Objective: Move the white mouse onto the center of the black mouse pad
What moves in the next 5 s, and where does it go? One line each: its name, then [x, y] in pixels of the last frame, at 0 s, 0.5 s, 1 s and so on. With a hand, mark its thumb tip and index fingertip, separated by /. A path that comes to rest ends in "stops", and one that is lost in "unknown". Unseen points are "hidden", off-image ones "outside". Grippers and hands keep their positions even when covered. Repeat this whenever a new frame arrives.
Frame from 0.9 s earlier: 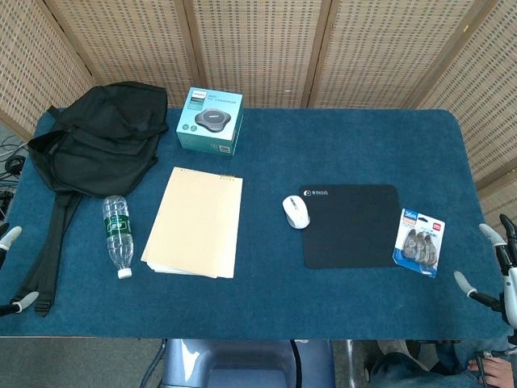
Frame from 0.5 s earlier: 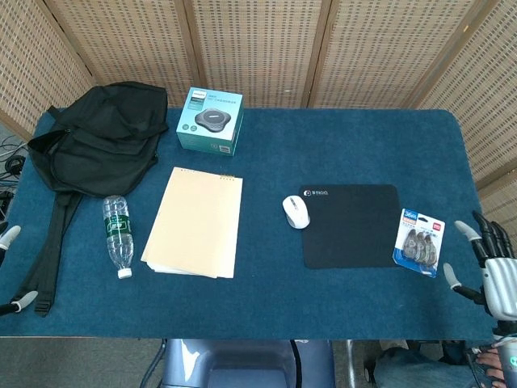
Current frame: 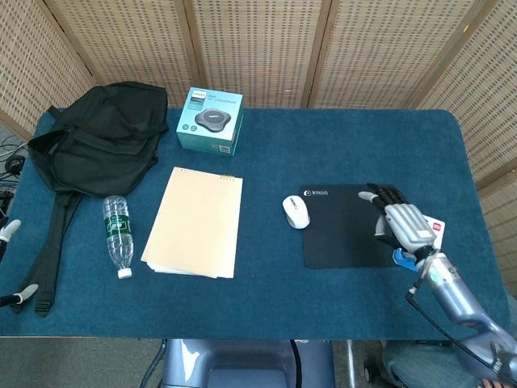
white computer mouse: [296, 212] [296, 212] [296, 212] [297, 221] [299, 242] [295, 255] [295, 255] [295, 255] [295, 255] [295, 259] [310, 241]
left robot hand: [37, 286]/[19, 221] [38, 282]/[23, 218] [39, 280]/[25, 216] [41, 279]/[27, 216] [43, 281]/[30, 218] [44, 285]/[31, 221] [45, 286]/[33, 222] [43, 285]/[30, 221] [45, 283]/[33, 220] [47, 283]/[36, 220] [48, 283]/[38, 221]
right robot hand: [376, 230]/[359, 194] [326, 207]/[309, 183] [304, 211]/[291, 191] [303, 213]/[292, 201] [315, 234]/[303, 224] [319, 240]/[303, 220] [319, 255]/[289, 235] [301, 264]/[276, 251] [298, 262]/[280, 259] [300, 264]/[282, 266] [317, 247]/[297, 248]

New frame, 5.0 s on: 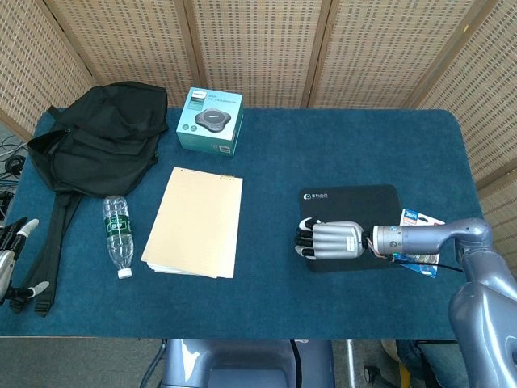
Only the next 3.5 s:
white computer mouse: [310, 241] [333, 229] [339, 234] [347, 229] stops
right robot hand: [317, 247]/[297, 248] [337, 236]/[319, 237] [347, 240]/[325, 243] [355, 235]/[331, 237] [363, 228]/[336, 220] [385, 224]/[361, 199] [421, 253]/[423, 207] [442, 270]/[460, 212]

